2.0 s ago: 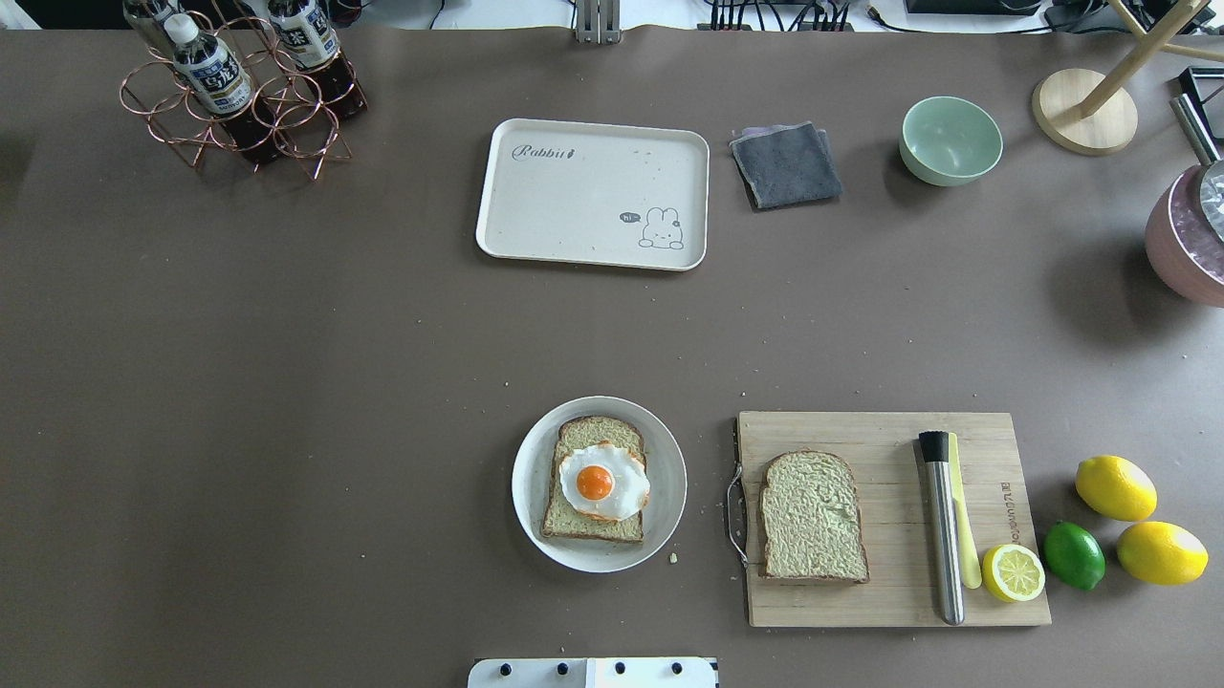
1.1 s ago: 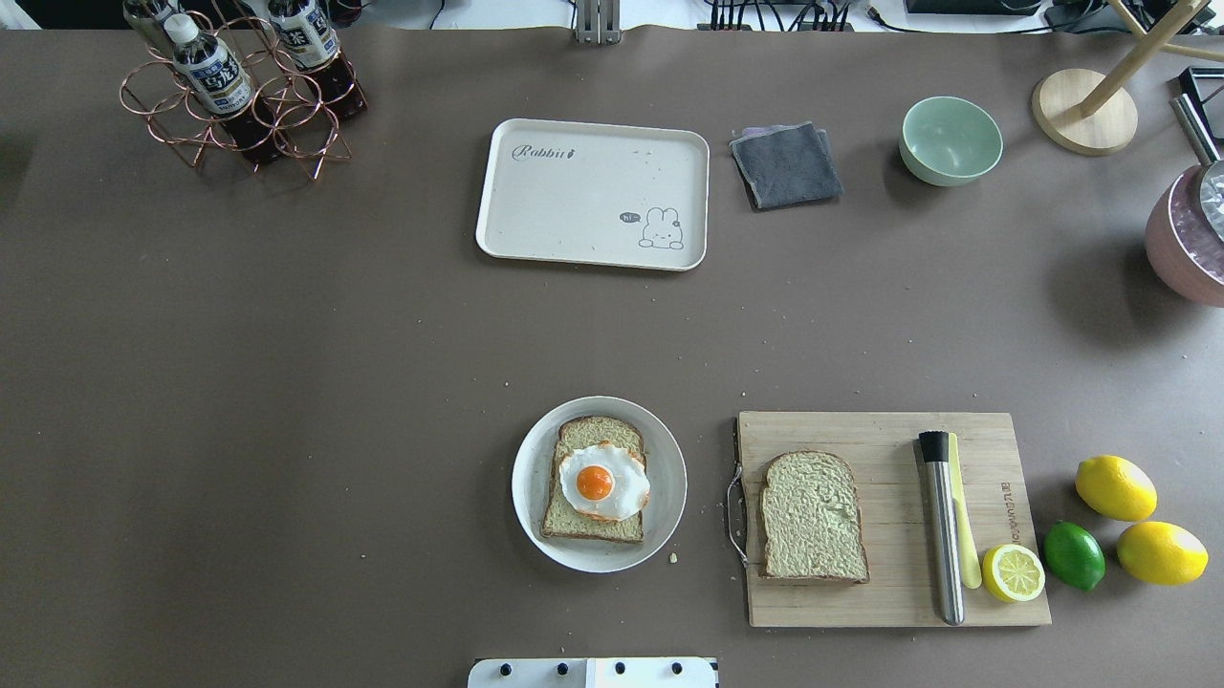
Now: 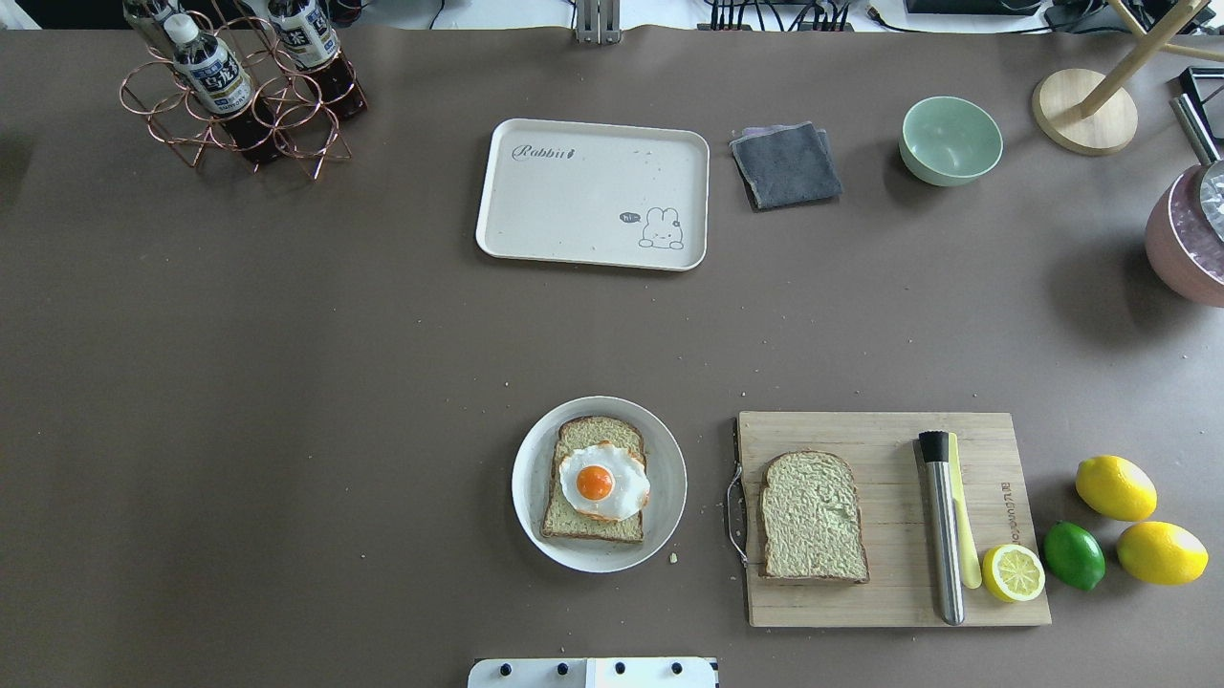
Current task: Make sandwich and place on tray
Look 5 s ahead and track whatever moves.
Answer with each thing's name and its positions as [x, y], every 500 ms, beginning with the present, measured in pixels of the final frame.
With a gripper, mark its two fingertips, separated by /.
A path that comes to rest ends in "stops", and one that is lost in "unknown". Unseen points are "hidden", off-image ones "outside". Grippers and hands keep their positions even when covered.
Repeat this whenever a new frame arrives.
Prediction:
robot's left gripper: outside outside outside outside outside outside outside outside outside outside outside/[30, 223]
robot's right gripper: outside outside outside outside outside outside outside outside outside [1070, 238]/[1139, 236] [943, 292]/[1011, 290]

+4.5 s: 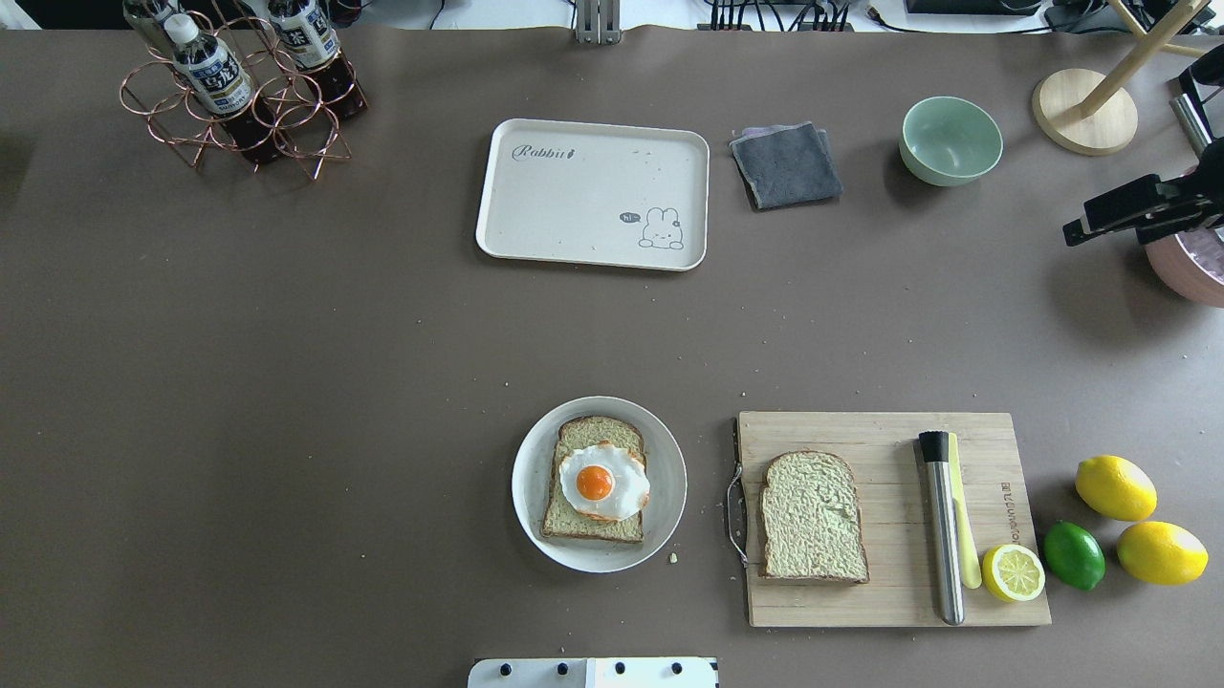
plain bread slice: [813, 518] [813, 518] [813, 518] [813, 518] [812, 518] [812, 517] [811, 516] [804, 505] [773, 488] [683, 469] [613, 474]
robot's left gripper: outside outside/[30, 223] [44, 246]/[116, 242] [73, 258]/[143, 253] stops
robot's right gripper: [1070, 238]/[1139, 236] [943, 292]/[1011, 290] [840, 384]/[911, 382] [795, 460]/[868, 458] [811, 508]/[879, 501] [815, 515]/[875, 508] [834, 511]/[859, 508] [848, 495]/[855, 495] [823, 482]/[827, 482] [715, 457]/[719, 457] [650, 469]/[654, 468]

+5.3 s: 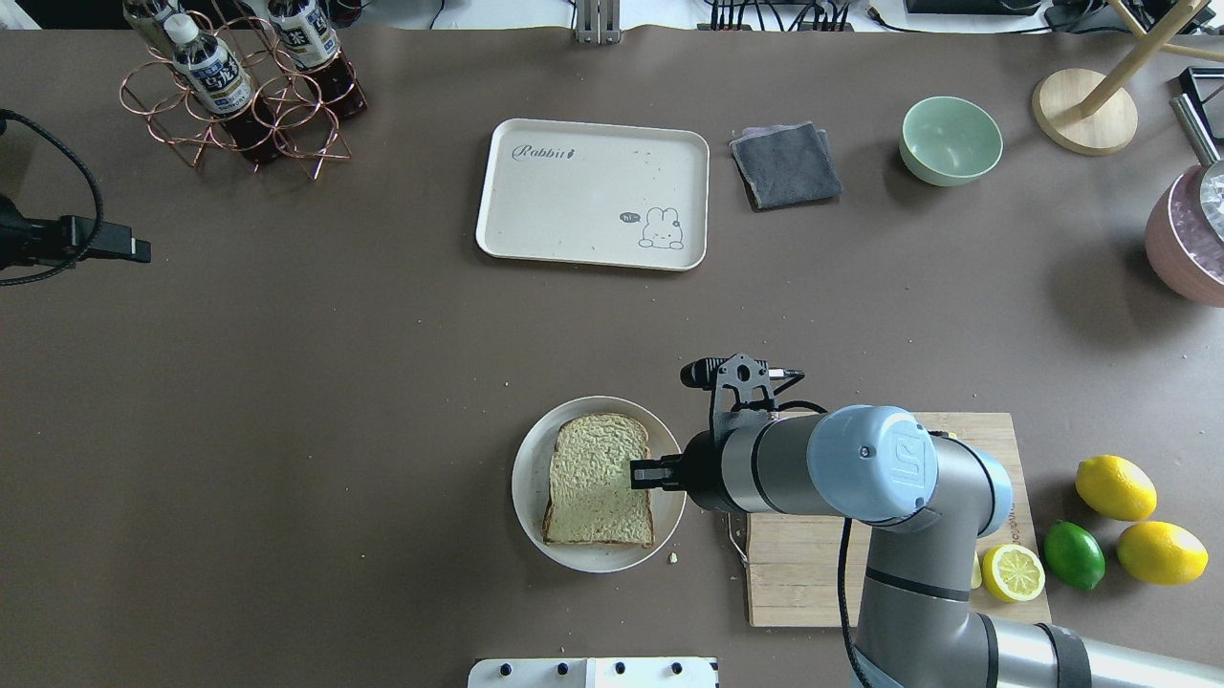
robot's left gripper: [75, 258]/[145, 253] [78, 257]/[147, 253] [86, 251]/[155, 247] [109, 242]/[177, 235] [208, 277]/[273, 261] [303, 345]/[368, 328] [387, 411]/[450, 398] [463, 439]/[505, 432] [489, 461]/[527, 457] [511, 478]/[539, 476] [507, 476]/[532, 474]
robot's right gripper: [641, 474]/[645, 473] [631, 472]/[637, 471] [616, 433]/[670, 433] [681, 341]/[748, 353] [816, 271]/[880, 291] [898, 262]/[960, 282] [926, 258]/[988, 280] [940, 252]/[1003, 276] stops

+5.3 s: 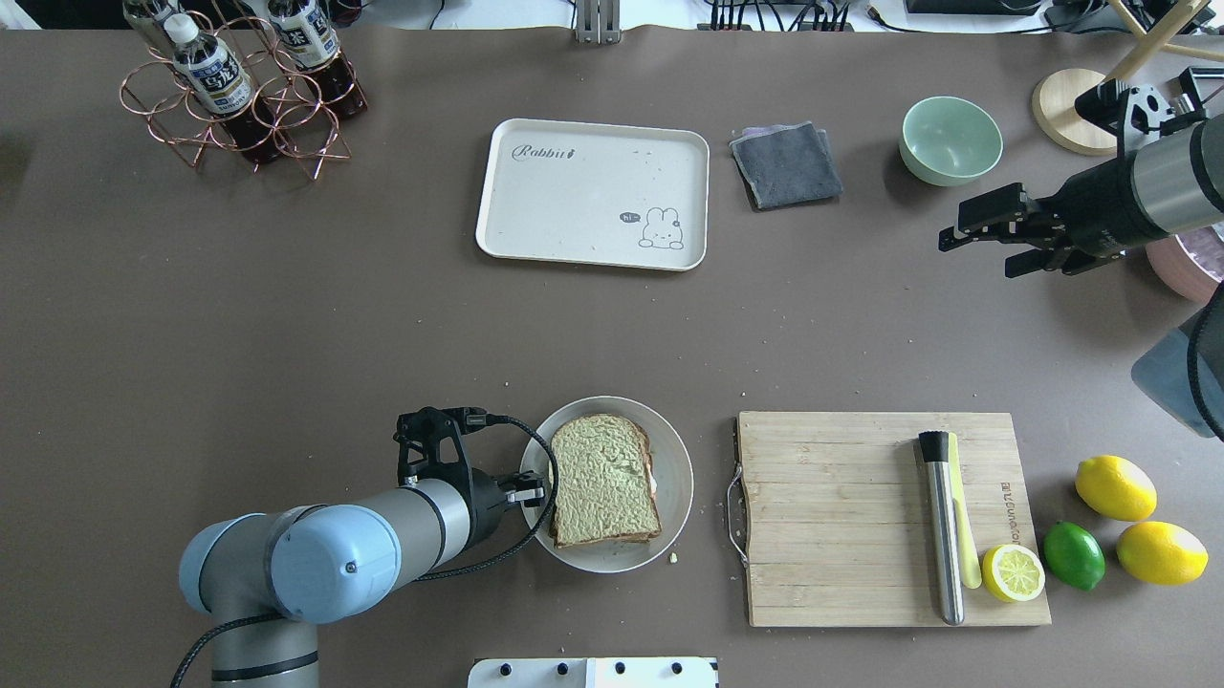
plain bread slice: [604, 480] [609, 457] [591, 374] [605, 262] [610, 205] [601, 187] [591, 168] stops
round white plate: [606, 484] [611, 463] [597, 382] [608, 268] [612, 211] [601, 192] [591, 174] stops
bread slice with brown crust: [604, 482] [607, 463] [593, 383] [606, 273] [610, 217] [601, 198] [591, 180] stops
fried egg: [612, 482] [617, 461] [602, 394] hidden hidden hidden hidden hidden hidden hidden hidden
robot's left gripper: [519, 477]/[534, 476] [527, 459]/[529, 459] [508, 386]/[510, 385] [536, 305]/[537, 303] [545, 219]/[546, 217] [533, 207]/[535, 206] [525, 207]/[527, 206] [509, 201]/[523, 190] [468, 186]/[511, 149] [408, 208]/[461, 166] [282, 224]/[351, 192]
robot's right gripper: [943, 244]/[1006, 268] [945, 246]/[1007, 270] [943, 244]/[1005, 268] [943, 244]/[1006, 268] [943, 245]/[1006, 270] [944, 249]/[1007, 273] [942, 250]/[1005, 275] [937, 248]/[1000, 271] [930, 245]/[993, 268] [960, 224]/[1023, 251] [1101, 206]/[1176, 214]

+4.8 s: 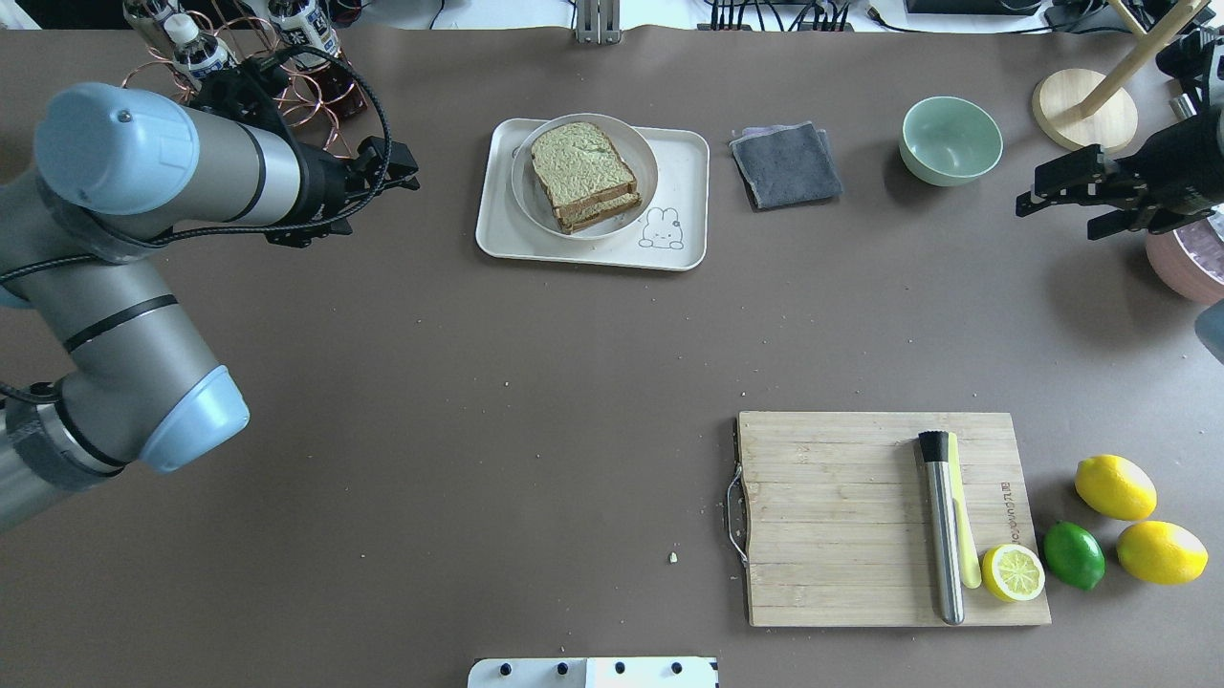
robot's left gripper: [344, 223]/[406, 183] [142, 193]/[224, 178] outside outside outside outside outside outside stops
robot's right gripper: [1028, 209]/[1097, 228] outside outside outside outside outside outside outside stops

